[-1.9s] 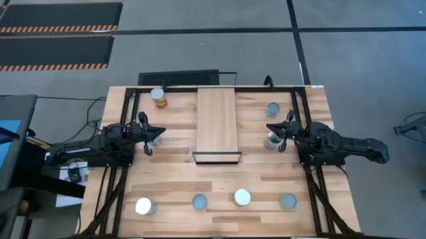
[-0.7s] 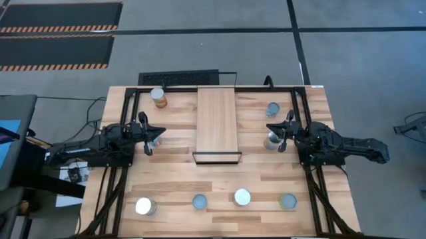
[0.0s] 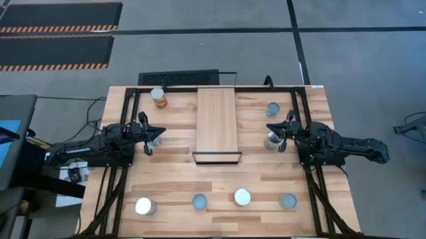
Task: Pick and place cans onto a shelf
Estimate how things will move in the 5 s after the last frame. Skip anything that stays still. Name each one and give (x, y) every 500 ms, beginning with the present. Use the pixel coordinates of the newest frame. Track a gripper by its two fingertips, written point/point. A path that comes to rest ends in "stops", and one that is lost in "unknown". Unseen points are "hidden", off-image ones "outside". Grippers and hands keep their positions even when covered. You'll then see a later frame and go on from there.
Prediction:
robot's right gripper: (266, 126)/(267, 124) (268, 123)/(268, 122) (264, 125)/(264, 125) (269, 135)/(269, 135) (271, 144)/(275, 139) (272, 141)/(275, 137) (268, 135)/(268, 135) (248, 111)/(248, 111) (227, 95)/(227, 95) stops

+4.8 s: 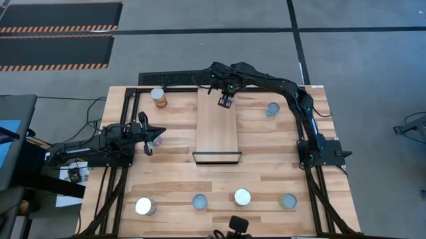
robot's left gripper: (166, 130)/(166, 130) (166, 130)/(166, 130) (166, 130)/(166, 130) (166, 130)/(166, 130) (166, 130)/(166, 130) (166, 130)/(166, 130) (166, 130)/(166, 130) (166, 130)/(166, 130) (166, 129)/(166, 129) (165, 133)/(165, 133) (156, 136)/(158, 139)
robot's right gripper: (227, 93)/(227, 93) (226, 94)/(226, 94) (225, 95)/(226, 93) (225, 96)/(226, 94) (220, 99)/(220, 99) (231, 105)/(231, 105) (244, 120)/(244, 120) (253, 126)/(253, 126) (253, 123)/(253, 123) stops

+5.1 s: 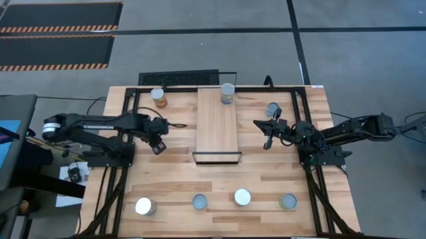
can with pink and blue label: hidden hidden (184, 112) (199, 112) (219, 112) hidden hidden hidden hidden (226, 108) (226, 108)
robot's left gripper: (155, 136)/(158, 140) (155, 136)/(157, 139) (176, 119)/(176, 119) (211, 116)/(211, 116) (223, 117)/(223, 117) (225, 113)/(225, 113) (225, 111)/(225, 113) (225, 109)/(226, 111) (227, 109)/(227, 111) (218, 99)/(218, 99) (219, 101)/(219, 101)

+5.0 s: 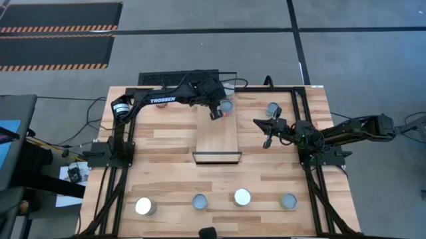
robot's left gripper: (219, 101)/(219, 101) (220, 99)/(220, 99) (222, 103)/(222, 103) (224, 105)/(224, 105) (223, 105)/(223, 105) (219, 106)/(219, 106) (201, 112)/(201, 112) (192, 117)/(192, 117) stops
robot's right gripper: (253, 120)/(253, 120) (253, 120)/(253, 120) (253, 120)/(253, 120) (253, 120)/(253, 120) (253, 120)/(253, 120) (248, 121)/(248, 121) (240, 122)/(240, 122) (240, 120)/(240, 119) stops

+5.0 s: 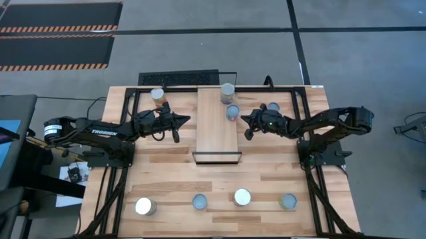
robot's left gripper: (191, 117)/(191, 117) (191, 117)/(191, 117) (191, 117)/(191, 117) (191, 117)/(191, 117) (191, 117)/(191, 117) (191, 117)/(191, 117) (192, 119)/(192, 119) (193, 125)/(193, 125) (193, 128)/(193, 128) stops
robot's right gripper: (241, 117)/(241, 117) (241, 116)/(241, 116) (241, 115)/(241, 115) (241, 114)/(241, 114) (236, 115)/(236, 115) (234, 116)/(234, 116) (240, 117)/(241, 117) (249, 122)/(249, 122) (257, 134)/(257, 134) (258, 162)/(258, 162) (270, 188)/(271, 187)

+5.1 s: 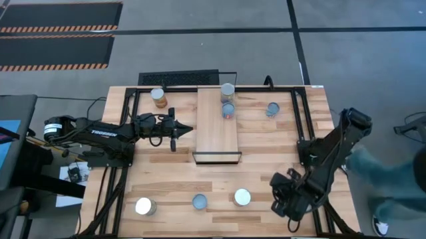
gray-lidded can with green label: hidden hidden hidden hidden (264, 153) (247, 125) hidden hidden hidden hidden hidden
robot's right gripper: (275, 194)/(275, 193) (285, 208)/(289, 203) (285, 207)/(288, 203) (278, 193)/(279, 192) (265, 157)/(265, 157) (241, 127)/(241, 127) (234, 130)/(234, 130) (232, 128)/(232, 128) (230, 129)/(230, 127) stops

